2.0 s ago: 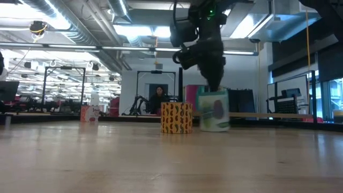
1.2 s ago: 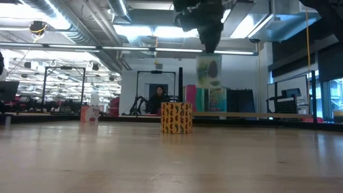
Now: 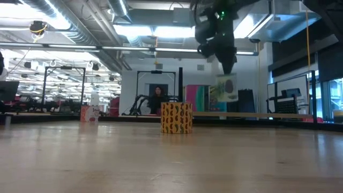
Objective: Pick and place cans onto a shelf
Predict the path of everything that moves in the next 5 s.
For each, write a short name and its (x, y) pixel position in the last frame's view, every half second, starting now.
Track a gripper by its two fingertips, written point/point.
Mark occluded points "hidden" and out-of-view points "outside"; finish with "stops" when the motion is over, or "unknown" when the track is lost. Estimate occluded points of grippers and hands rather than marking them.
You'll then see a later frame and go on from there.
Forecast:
green and white can: (227, 88) (223, 97) stops
robot's left gripper: outside outside outside outside outside outside (108, 40)/(111, 40) (104, 82)/(107, 82) (96, 102)/(99, 102) (97, 106)/(100, 106) (97, 106)/(99, 106)
robot's right gripper: (228, 82)/(228, 82) (225, 94)/(225, 94) (226, 94)/(226, 94) (225, 94)/(226, 94) (222, 71)/(223, 72) (218, 16)/(218, 17) outside stops

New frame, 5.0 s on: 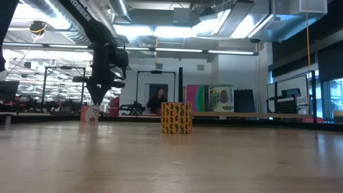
pink Saucy O's can: (89, 114) (96, 103) (102, 92) (130, 61) (175, 35) (220, 30) (230, 108) (226, 120) stops
robot's left gripper: (97, 106)/(99, 106) (97, 112)/(98, 112) (104, 101)/(104, 101) (134, 53)/(134, 53) outside (207, 13)/(207, 13) (219, 91)/(219, 91) (221, 106)/(220, 106) (234, 69)/(233, 68) (201, 4)/(200, 2) outside
robot's right gripper: outside outside outside outside outside outside outside outside outside outside (250, 9)/(249, 13)

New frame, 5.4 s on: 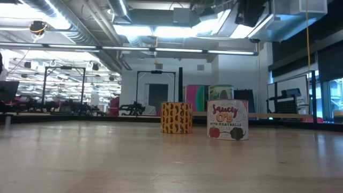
pink Saucy O's can: (228, 120) (228, 119) (228, 118) (228, 117) (229, 119) (230, 120) (232, 120) (231, 119) (231, 117) (233, 112) (233, 62)
robot's right gripper: (249, 23)/(247, 29) (221, 56)/(220, 62) (222, 101)/(221, 104) (223, 114)/(222, 115) (213, 100)/(212, 102) (226, 110)/(225, 111) (226, 108)/(225, 109) (228, 105)/(227, 107) (226, 119)/(224, 121) (230, 116)/(230, 116) (225, 59)/(225, 59)

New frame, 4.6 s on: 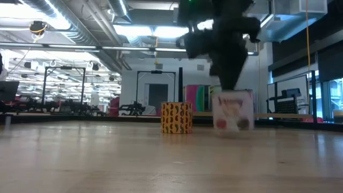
pink Saucy O's can: (233, 110) (233, 49) (226, 22) (237, 38) (244, 57) (242, 86) (244, 96) (244, 101) (244, 101) (248, 99) (255, 96)
robot's right gripper: (227, 106)/(227, 106) (229, 48)/(229, 48) (229, 20)/(229, 20) (244, 37)/(244, 37) (248, 56)/(248, 56) (247, 83)/(247, 83) (249, 98)/(249, 98) (250, 99)/(250, 99) (250, 100)/(250, 100) (254, 101)/(255, 101) (260, 88)/(260, 88)

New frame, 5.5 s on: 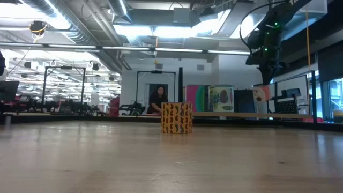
pink Saucy O's can: (262, 93) (263, 96) (265, 100) (265, 104) (265, 104) (264, 105) (264, 106) (264, 106) (264, 106) (265, 106) (269, 106)
robot's right gripper: (268, 91)/(268, 91) (270, 93)/(270, 93) (269, 98)/(269, 98) (269, 102)/(269, 102) (268, 102)/(269, 102) (267, 102)/(269, 102) (264, 100)/(266, 100) (249, 83)/(249, 84) (255, 103)/(255, 103) (259, 112)/(259, 112) (265, 112)/(265, 112)

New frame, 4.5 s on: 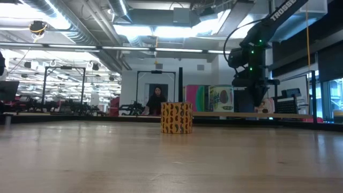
robot's left gripper: outside outside outside outside outside (160, 5)/(159, 3) (178, 76)/(176, 75) (178, 103)/(176, 103) (176, 99)/(174, 99) (175, 101)/(174, 102) (176, 102)/(174, 101)
robot's right gripper: (259, 112)/(259, 112) (265, 112)/(265, 112) (250, 104)/(250, 104) (220, 57)/(220, 57) outside outside outside outside outside stops

